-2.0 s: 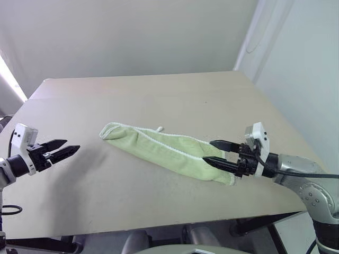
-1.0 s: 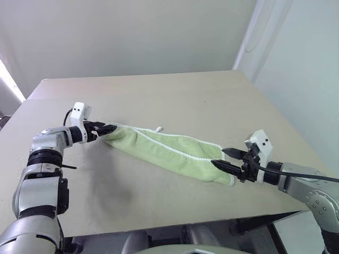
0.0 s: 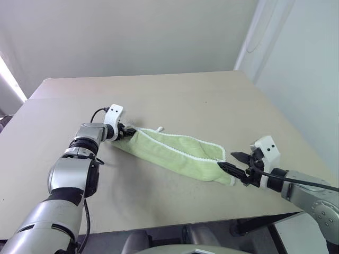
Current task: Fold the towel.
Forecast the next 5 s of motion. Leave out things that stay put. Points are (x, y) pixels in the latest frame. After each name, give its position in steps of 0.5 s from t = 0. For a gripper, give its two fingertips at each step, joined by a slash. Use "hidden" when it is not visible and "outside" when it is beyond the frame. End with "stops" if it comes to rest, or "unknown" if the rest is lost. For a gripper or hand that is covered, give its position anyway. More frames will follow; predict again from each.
light green towel: (171, 153) (170, 152) (169, 151) (166, 148) (174, 95) (162, 106) (149, 156) (146, 161) (145, 158) stops
left gripper: (136, 131)/(127, 127) (132, 127)/(128, 125) (127, 123)/(126, 121) (124, 119)/(123, 117) (120, 66)/(118, 64) (110, 81)/(109, 80) (87, 149)/(86, 148) (87, 153)/(85, 152) (91, 142)/(88, 141) (96, 140)/(85, 136) (95, 124)/(82, 116)
right gripper: (217, 162)/(230, 153) (215, 168)/(228, 158) (211, 173)/(224, 162) (217, 155)/(223, 150) (240, 72)/(243, 71) (224, 106)/(228, 102) (218, 165)/(221, 160) (218, 169)/(221, 164) (208, 149)/(211, 145) (208, 145)/(212, 141) (214, 145)/(218, 144)

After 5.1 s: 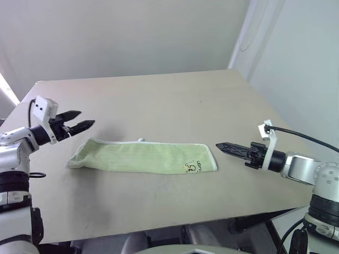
light green towel: (144, 157) (143, 157) (141, 157) (139, 157) (136, 158) (138, 158) (161, 155) (189, 152) (176, 155) (170, 157) (170, 157)
left gripper: (95, 121)/(82, 112) (122, 150)/(116, 136) (127, 160)/(123, 143) (127, 159)/(124, 143) (128, 158)/(125, 142) (129, 157)/(124, 142) (127, 156)/(121, 141) (128, 153)/(122, 138) (129, 151)/(123, 137) stops
right gripper: (216, 145)/(219, 145) (211, 161)/(216, 168) (200, 155)/(208, 166) (199, 153)/(207, 164) (196, 152)/(204, 163) (199, 151)/(206, 161) (229, 152)/(231, 155) (250, 141)/(253, 142) (207, 148)/(210, 148) (183, 161)/(187, 160) (174, 135)/(185, 130)

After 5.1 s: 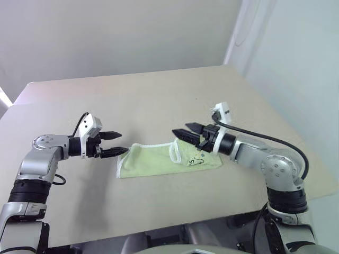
light green towel: (169, 157) (169, 157) (169, 157) (169, 157) (169, 156) (167, 156) (151, 155) (162, 154) (172, 154) (178, 155) (178, 156)
left gripper: (129, 149)/(122, 135) (124, 150)/(117, 137) (123, 160)/(118, 154) (127, 166)/(123, 166) (131, 168)/(127, 168) (125, 169)/(123, 168) (106, 158)/(104, 157) (131, 143)/(129, 142) (165, 146)/(164, 145) (188, 157)/(187, 154) (193, 156)/(192, 148)
right gripper: (172, 130)/(185, 124) (176, 148)/(190, 140) (177, 137)/(191, 131) (180, 126)/(195, 123) (183, 136)/(198, 130) (189, 161)/(200, 144) (193, 169)/(201, 148) (194, 170)/(202, 150) (199, 173)/(210, 155) (204, 175)/(217, 158) (205, 168)/(219, 151)

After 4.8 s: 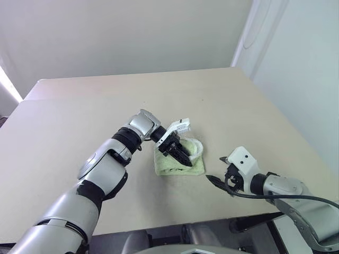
left gripper: (192, 166)/(192, 161) (194, 140)/(193, 129) (166, 145)/(164, 128) (168, 163)/(165, 145) (168, 166)/(166, 148) (166, 160)/(164, 144) (169, 163)/(166, 146) (163, 163)/(160, 146) (157, 163)/(154, 146) (150, 160)/(148, 143) (150, 155)/(147, 138)
right gripper: (206, 175)/(219, 158) (204, 157)/(219, 141) (185, 144)/(200, 130) (178, 158)/(191, 144) (181, 159)/(193, 146) (182, 158)/(194, 145) (179, 159)/(191, 145) (176, 165)/(184, 146) (172, 170)/(177, 147) (171, 178)/(173, 157) (175, 171)/(177, 158)

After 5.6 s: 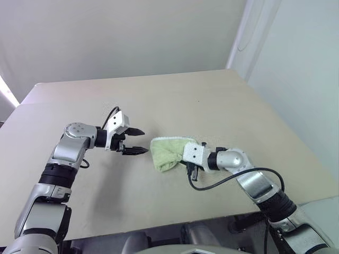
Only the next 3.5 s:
light green towel: (176, 154) (186, 144) (197, 138) (203, 136) stops
left gripper: (149, 150)/(145, 133) (149, 147)/(144, 131) (149, 145)/(144, 129) (149, 145)/(145, 129) (149, 145)/(144, 129) (146, 145)/(141, 129) (141, 144)/(135, 130) (134, 144)/(128, 131)
right gripper: (179, 162)/(181, 160) (185, 151)/(187, 148) (196, 147)/(198, 144) (199, 146)/(203, 139) (190, 140)/(201, 128) (190, 131)/(203, 122) (198, 139)/(209, 128) (208, 152)/(216, 138)

